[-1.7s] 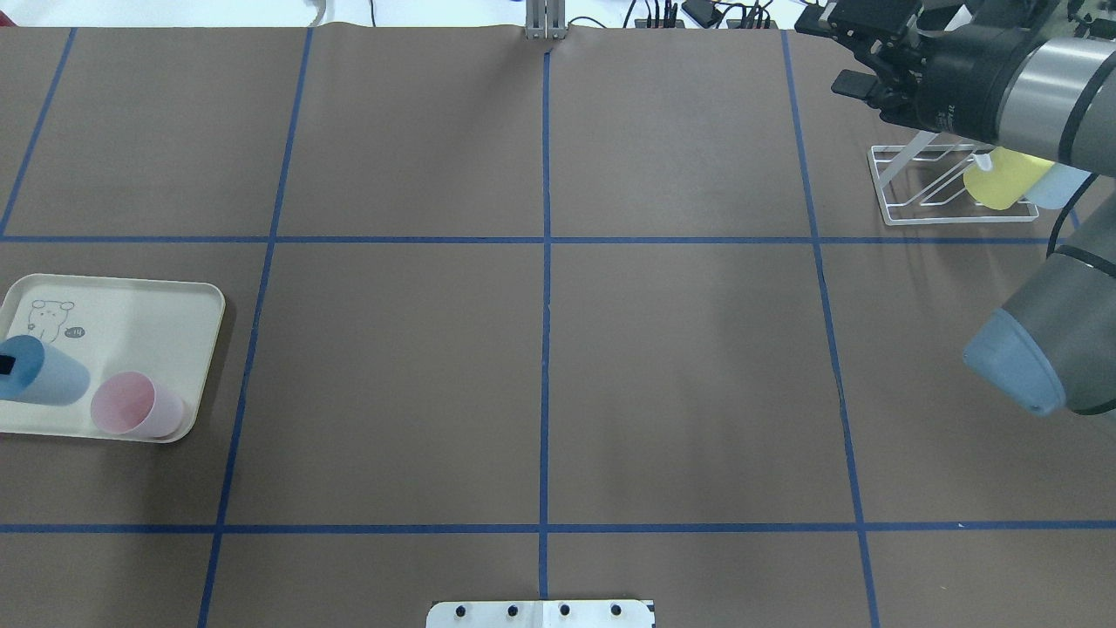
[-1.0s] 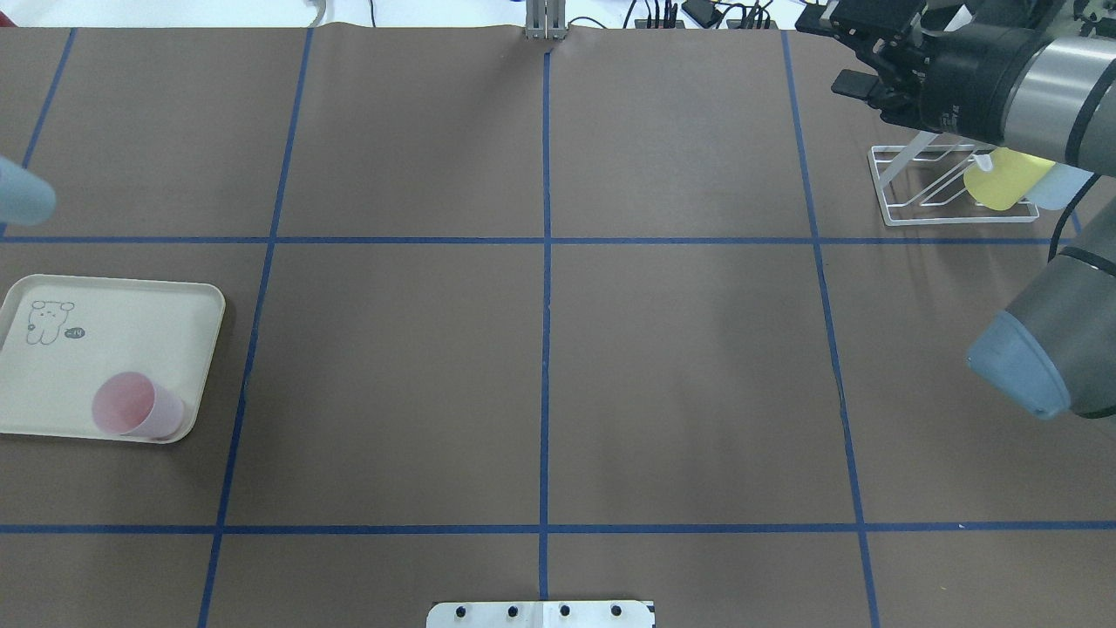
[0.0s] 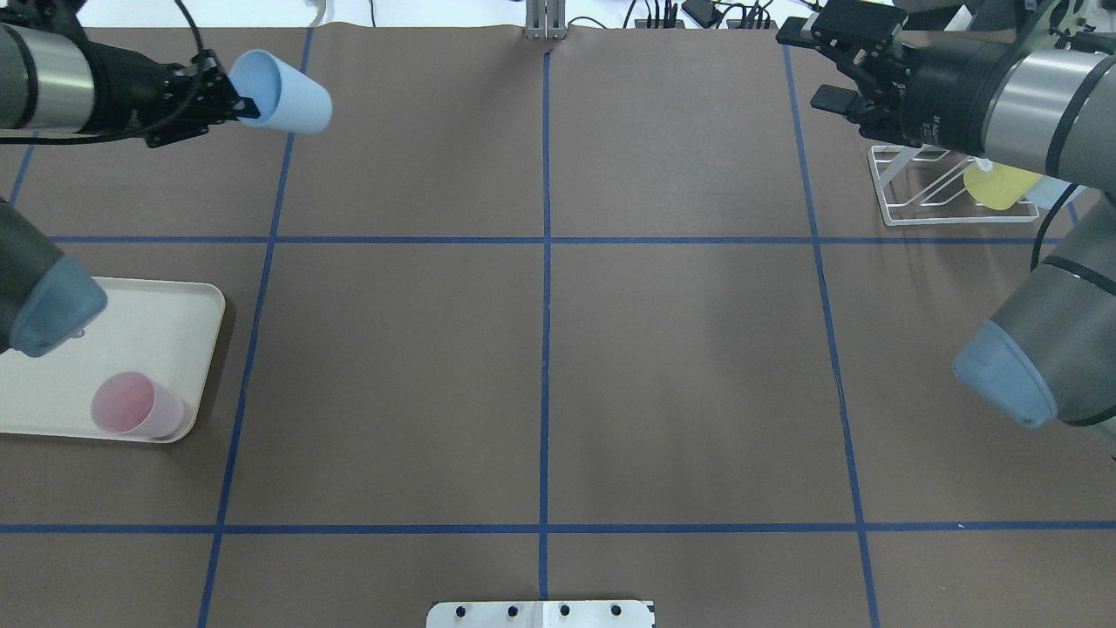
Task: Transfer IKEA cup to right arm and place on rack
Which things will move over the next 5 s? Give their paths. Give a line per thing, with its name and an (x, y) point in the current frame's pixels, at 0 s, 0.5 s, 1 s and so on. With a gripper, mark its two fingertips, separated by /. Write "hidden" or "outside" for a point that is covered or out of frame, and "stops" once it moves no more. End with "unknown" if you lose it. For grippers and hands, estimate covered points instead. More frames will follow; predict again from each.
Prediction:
light blue cup: (281, 92) (424, 60) (490, 40) (510, 28) (539, 19) (562, 18) (581, 27) (600, 35) (614, 46) (621, 51) (626, 55)
robot's left gripper: (251, 111)/(253, 110) (411, 94)/(412, 92) (493, 82)/(493, 80) (506, 62)/(505, 60) (541, 51)/(540, 49) (569, 62)/(568, 59) (588, 69)/(587, 66) (597, 76)/(596, 73) (612, 87)/(611, 84) (620, 93)/(620, 91) (627, 97)/(626, 95)
robot's right gripper: (783, 34)/(814, 94) (757, 31)/(784, 100) (710, 10)/(733, 90) (649, 8)/(668, 93) (612, 13)/(630, 99) (622, 4)/(638, 91) outside/(648, 83) stops

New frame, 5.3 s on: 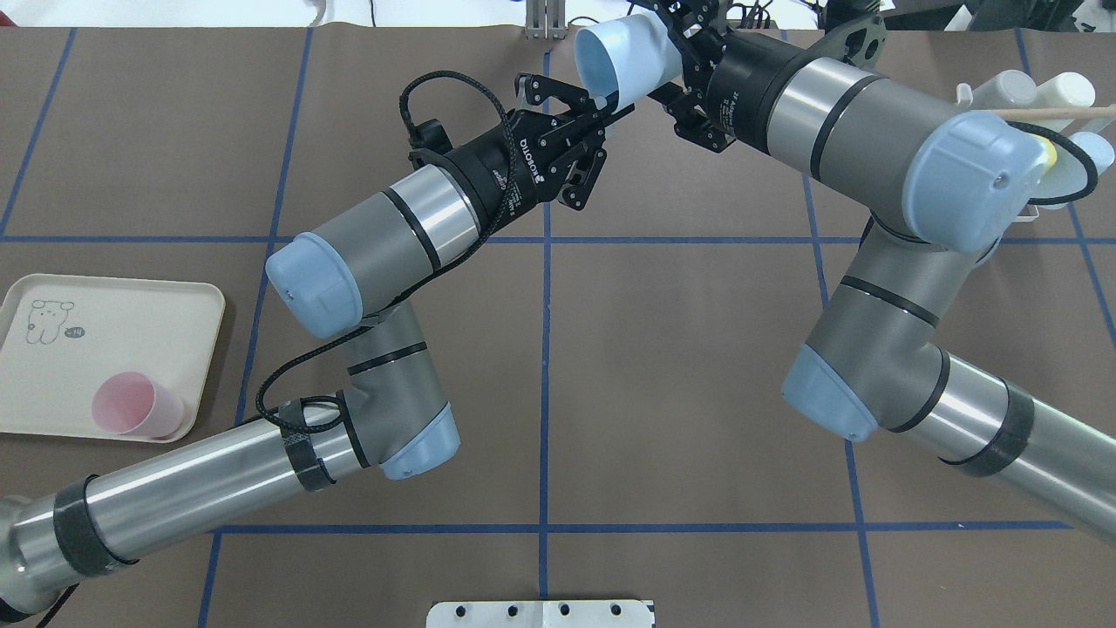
light blue cup: (630, 58) (625, 59) (666, 31) (720, 4) (772, 0) hidden hidden hidden (975, 34) (976, 50) (968, 63)
robot's left gripper: (629, 100)/(628, 97) (631, 108)/(629, 99) (626, 149)/(605, 67) (619, 148)/(602, 62) (584, 129)/(593, 55) (419, 127)/(461, 77) (222, 172)/(274, 150) (117, 195)/(174, 189) (109, 200)/(166, 195) stops
robot's right gripper: outside/(648, 82) (631, 6)/(642, 68) outside/(665, 32) outside outside outside outside outside (958, 4)/(1010, 5) (956, 28)/(1007, 28) (945, 46)/(994, 45)

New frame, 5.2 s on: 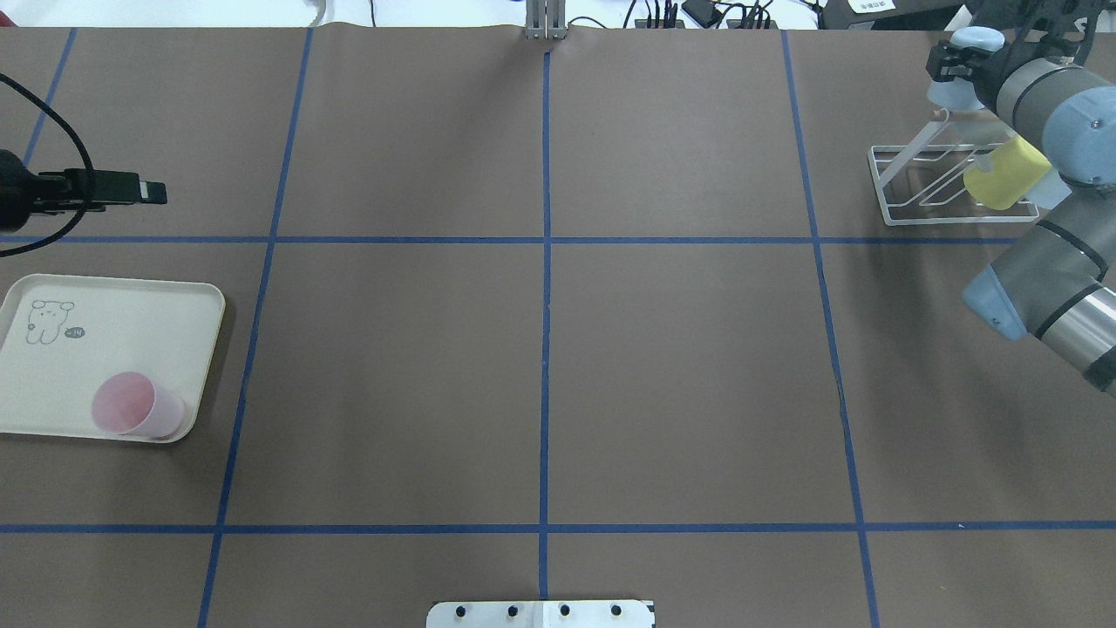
light blue cup: (964, 68) (958, 75) (943, 110) stops
robot's left gripper: (109, 201)/(166, 195) (110, 201)/(167, 194) (111, 200)/(168, 194) (105, 199)/(161, 195) (67, 207)/(127, 210) (11, 273)/(75, 283) (56, 352)/(116, 361) (86, 387)/(145, 394) (78, 392)/(138, 398) (77, 393)/(137, 399) (91, 395)/(133, 400)
robot's right gripper: (942, 49)/(991, 48) (936, 50)/(995, 49) (931, 43)/(1002, 41) (940, 16)/(1012, 16) (954, 3)/(1021, 14) outside/(980, 35) (906, 6)/(952, 49) stops

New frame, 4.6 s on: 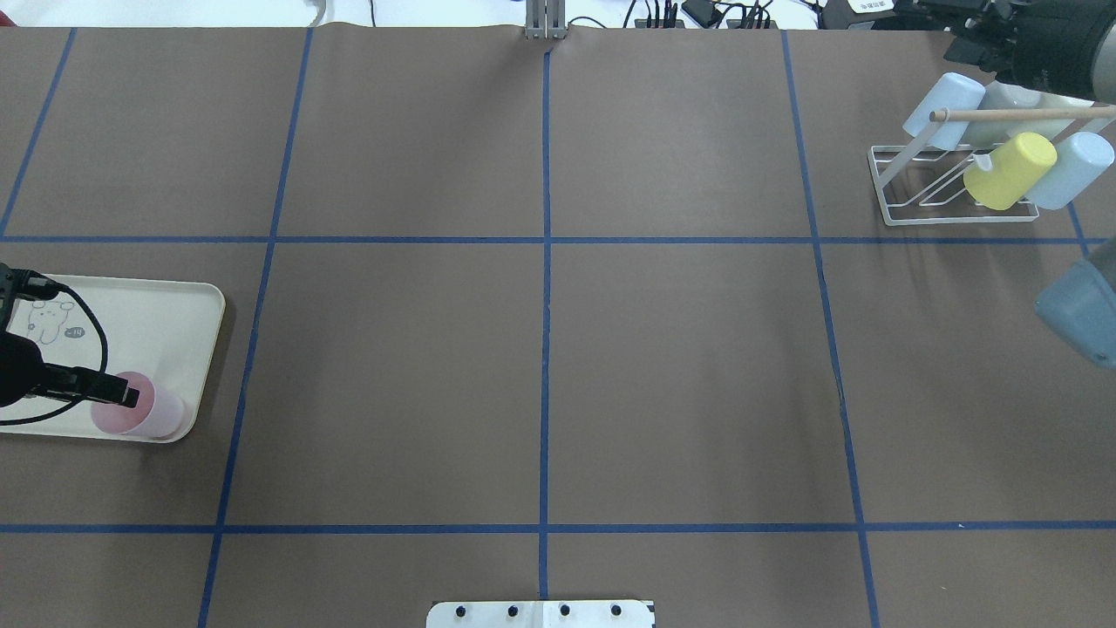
pink cup: (138, 405) (126, 408) (112, 409) (52, 327) (99, 211) (163, 138) (223, 95) (299, 74) (392, 59) (468, 44) (512, 32)
robot's left gripper: (78, 393)/(138, 399) (99, 396)/(129, 399) (84, 405)/(85, 405) (2, 327)/(3, 327) (59, 218)/(61, 217) (128, 144)/(129, 144) (201, 120)/(201, 119) (259, 90)/(259, 89) (368, 95)/(368, 93) (468, 89)/(467, 88) (505, 73)/(505, 71)
robot's right gripper: (900, 5)/(947, 48) (901, 6)/(947, 49) (901, 6)/(948, 49) (900, 5)/(946, 49) (885, 10)/(928, 60) (879, 6)/(916, 62) outside/(907, 54) (855, 7)/(889, 68) (781, 25)/(810, 96) (707, 16)/(725, 99) (652, 21)/(666, 106)

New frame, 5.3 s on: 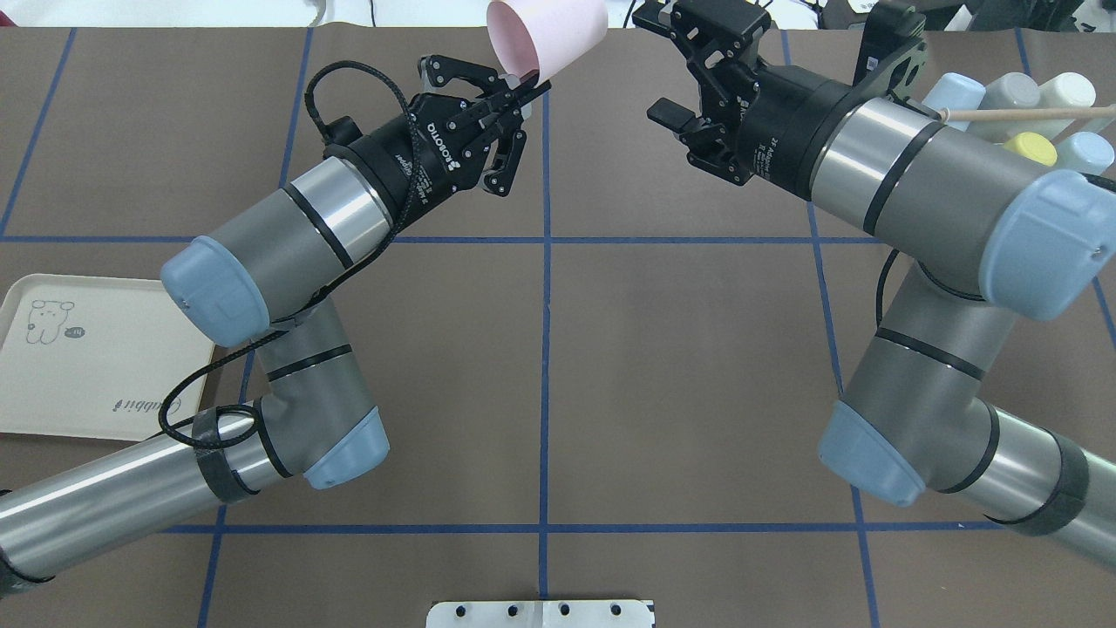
pink cup: (548, 28) (582, 42) (599, 52) (614, 62) (619, 67) (622, 71) (625, 68) (655, 32) (734, 7) (851, 4) (953, 22)
robot's left gripper: (542, 77)/(542, 75) (579, 93)/(578, 91) (602, 100)/(602, 98) (614, 108)/(613, 106) (618, 113)/(618, 111) (628, 119)/(628, 117) (637, 141)/(623, 103) (636, 174)/(600, 80) (625, 167)/(598, 73) (597, 174)/(599, 93) (525, 166)/(558, 96)
robot's right gripper: (641, 16)/(654, 104) (639, 15)/(652, 102) (635, 14)/(649, 100) (631, 14)/(646, 100) (630, 15)/(645, 101) (630, 16)/(644, 98) (626, 11)/(634, 79) outside/(664, 40) outside/(742, 1) outside outside

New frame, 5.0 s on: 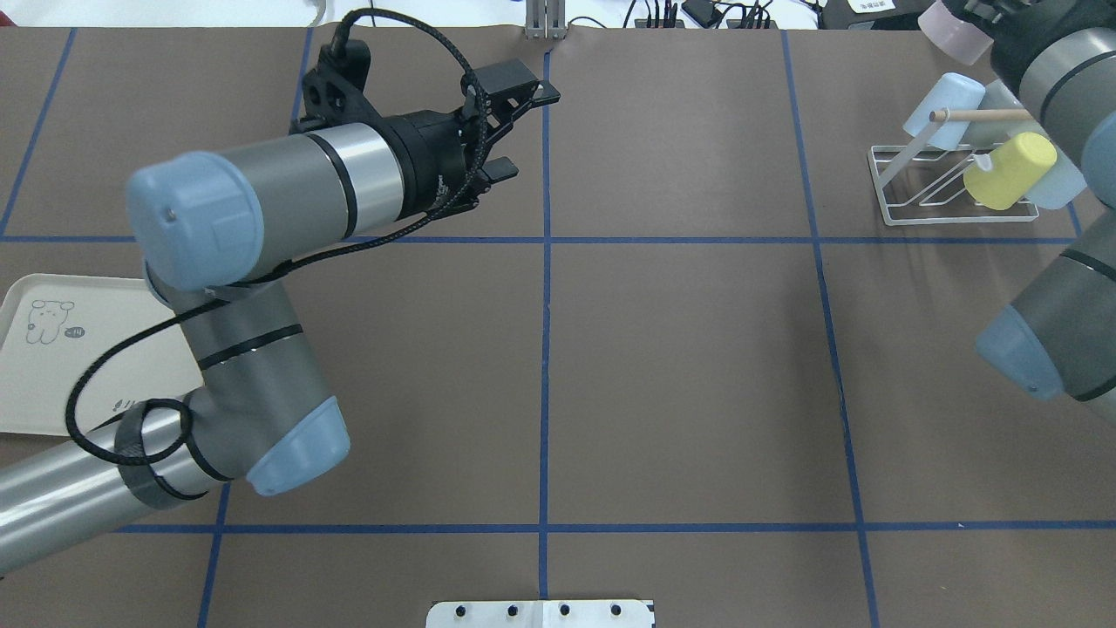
pink cup: (963, 24) (1014, 68) (1015, 90) (1008, 110) (999, 123) (992, 122) (988, 127) (982, 122) (968, 176) (961, 173) (961, 171)
robot's left gripper: (515, 163)/(551, 95) (421, 168)/(475, 118) (388, 182)/(442, 135) (384, 186)/(438, 139) (384, 186)/(438, 139) (385, 189)/(438, 142) (386, 191)/(439, 145) (385, 192)/(438, 145) (385, 192)/(438, 145) (385, 188)/(438, 141) (366, 170)/(422, 126)
robot's right gripper: outside/(1004, 2) (990, 41)/(1048, 53) (998, 95)/(1060, 101) (992, 111)/(1054, 114) (975, 113)/(1035, 114) (970, 112)/(1030, 113) (967, 117)/(1026, 118) (962, 113)/(1021, 114) (951, 112)/(1030, 114) (948, 98)/(1028, 100) (976, 68)/(1059, 71)

